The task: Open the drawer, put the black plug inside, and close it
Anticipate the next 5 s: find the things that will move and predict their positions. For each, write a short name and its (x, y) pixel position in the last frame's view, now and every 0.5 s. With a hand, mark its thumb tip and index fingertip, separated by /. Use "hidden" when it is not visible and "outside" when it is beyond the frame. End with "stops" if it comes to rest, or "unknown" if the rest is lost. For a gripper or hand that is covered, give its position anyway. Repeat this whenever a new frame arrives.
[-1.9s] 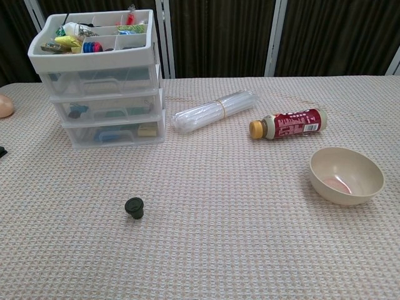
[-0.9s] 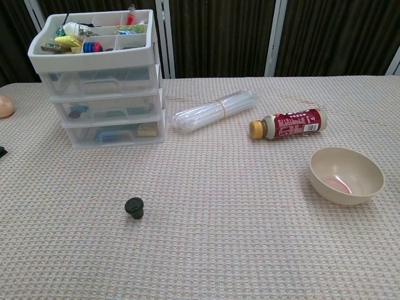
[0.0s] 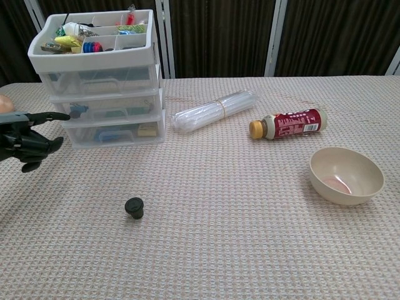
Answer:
translucent plastic drawer: (109, 104) (109, 104) (109, 104) (109, 104) (110, 104) (110, 108) (107, 116) (107, 116) (107, 116) (106, 121) (103, 127)
left robot hand: (61, 139)/(69, 118) (91, 136)/(97, 119) (101, 132)/(108, 119) (114, 129)/(121, 118) (121, 130)/(128, 120) (118, 136)/(128, 126) (97, 152)/(115, 138) (70, 143)/(93, 122) (53, 129)/(76, 113) (51, 139)/(68, 130) (41, 148)/(62, 128)

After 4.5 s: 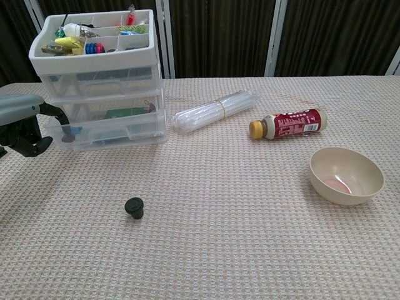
black plug: (134, 208) (134, 208) (134, 208) (134, 208) (134, 208) (134, 208) (138, 206) (140, 186) (127, 138) (115, 112) (118, 128)
translucent plastic drawer: (106, 121) (103, 127) (101, 131) stops
left robot hand: (51, 139)/(68, 130) (41, 148)/(62, 128) (37, 160)/(63, 125) (57, 185)/(89, 138) (87, 216)/(115, 181) (117, 218)/(142, 187) (135, 214)/(151, 195) (142, 194)/(151, 181) (129, 146)/(137, 132) (109, 111)/(122, 92) (95, 116)/(119, 89)

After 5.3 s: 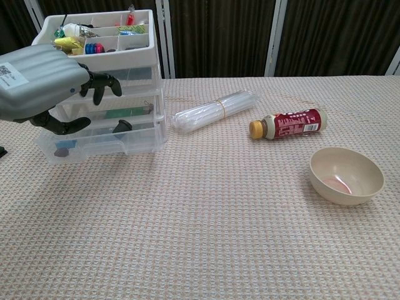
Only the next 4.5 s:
black plug: (122, 129) (120, 128) (120, 127) (123, 120) (107, 113) (93, 113) (94, 109) (101, 101) (105, 95) (105, 94)
translucent plastic drawer: (101, 131) (101, 131) (101, 131) (104, 123) (99, 117) (97, 116) (94, 112) (101, 103) (105, 98) (106, 96)
white drawer cabinet: (103, 80) (103, 80) (103, 80) (103, 76) (102, 73) stops
left robot hand: (89, 121)/(119, 95) (51, 179)/(98, 172) (49, 191)/(96, 189) (50, 181)/(97, 175) (41, 175)/(88, 168) (22, 169)/(69, 166) (24, 166)/(72, 159) (44, 156)/(90, 144) (49, 145)/(92, 133) (37, 139)/(84, 122)

